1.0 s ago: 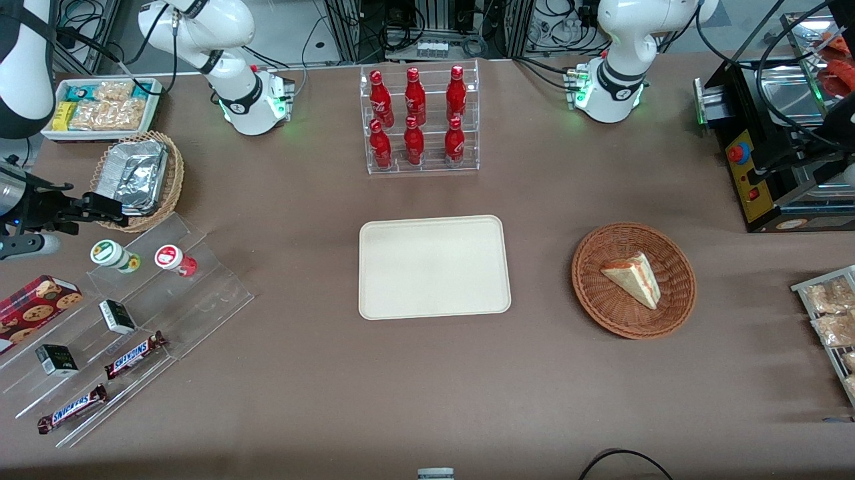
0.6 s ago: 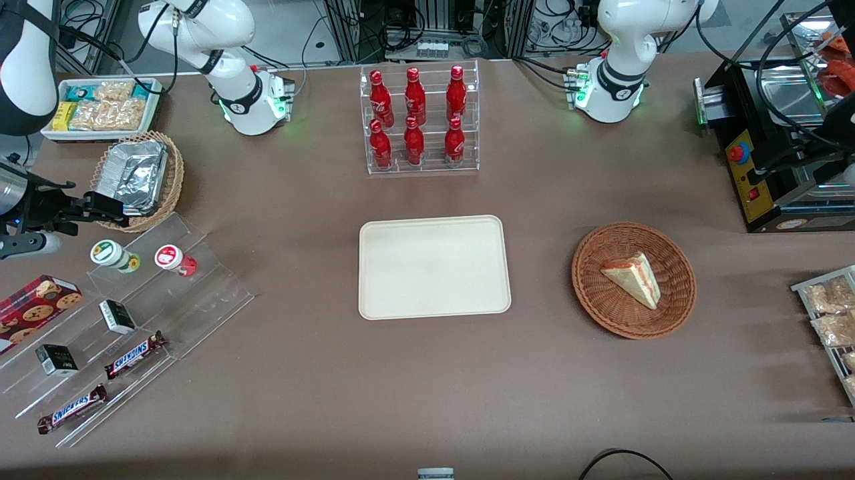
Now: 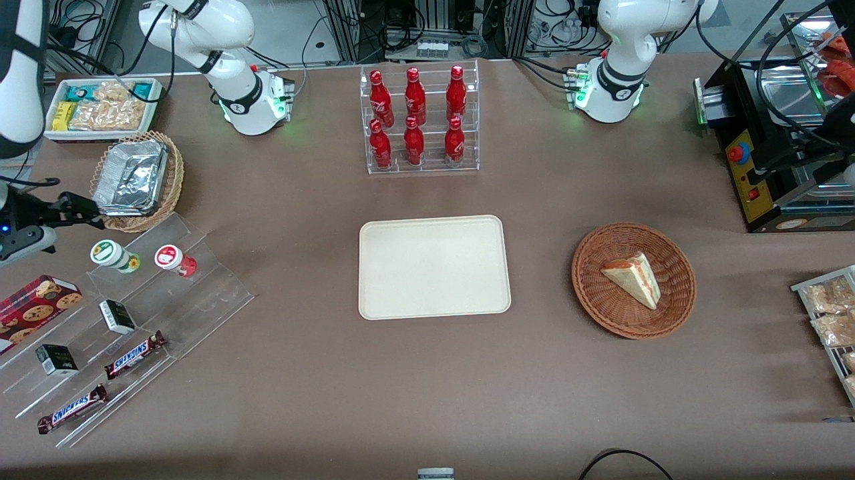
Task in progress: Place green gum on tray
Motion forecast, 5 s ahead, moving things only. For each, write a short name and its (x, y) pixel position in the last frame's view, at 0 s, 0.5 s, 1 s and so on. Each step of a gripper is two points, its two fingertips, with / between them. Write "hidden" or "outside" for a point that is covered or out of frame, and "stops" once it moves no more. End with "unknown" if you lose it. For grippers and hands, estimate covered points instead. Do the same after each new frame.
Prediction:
green gum bottle with white lid: (115, 256) (115, 256) (115, 256) (115, 256) (117, 257) (136, 262) (219, 269) hidden hidden hidden hidden
gripper: (57, 248)/(102, 226) (65, 258)/(104, 233) (84, 262)/(121, 237) (92, 265)/(127, 240) (103, 262)/(124, 246) (115, 268)/(138, 250) (223, 272)/(246, 258) (323, 267)/(346, 259) (391, 257)/(414, 254) (417, 254)/(439, 252) (417, 259)/(444, 256)

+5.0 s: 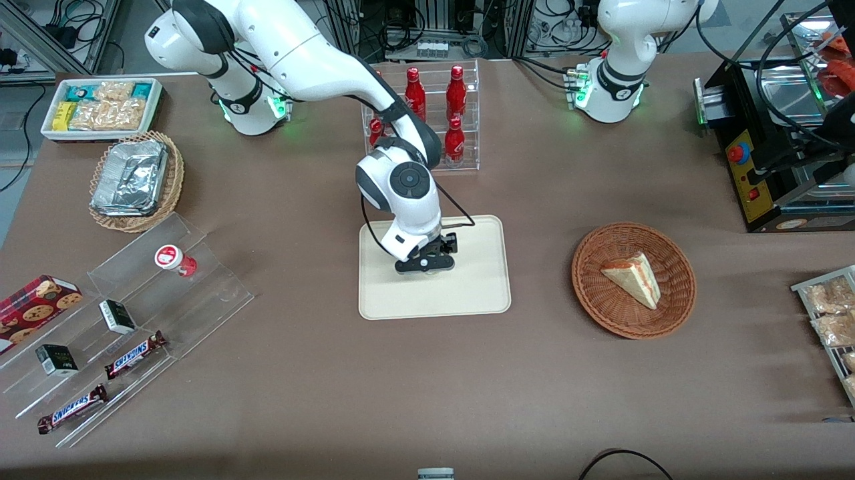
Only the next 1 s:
gripper: (415, 259)/(444, 257) (407, 264)/(442, 259) (364, 263)/(402, 254)

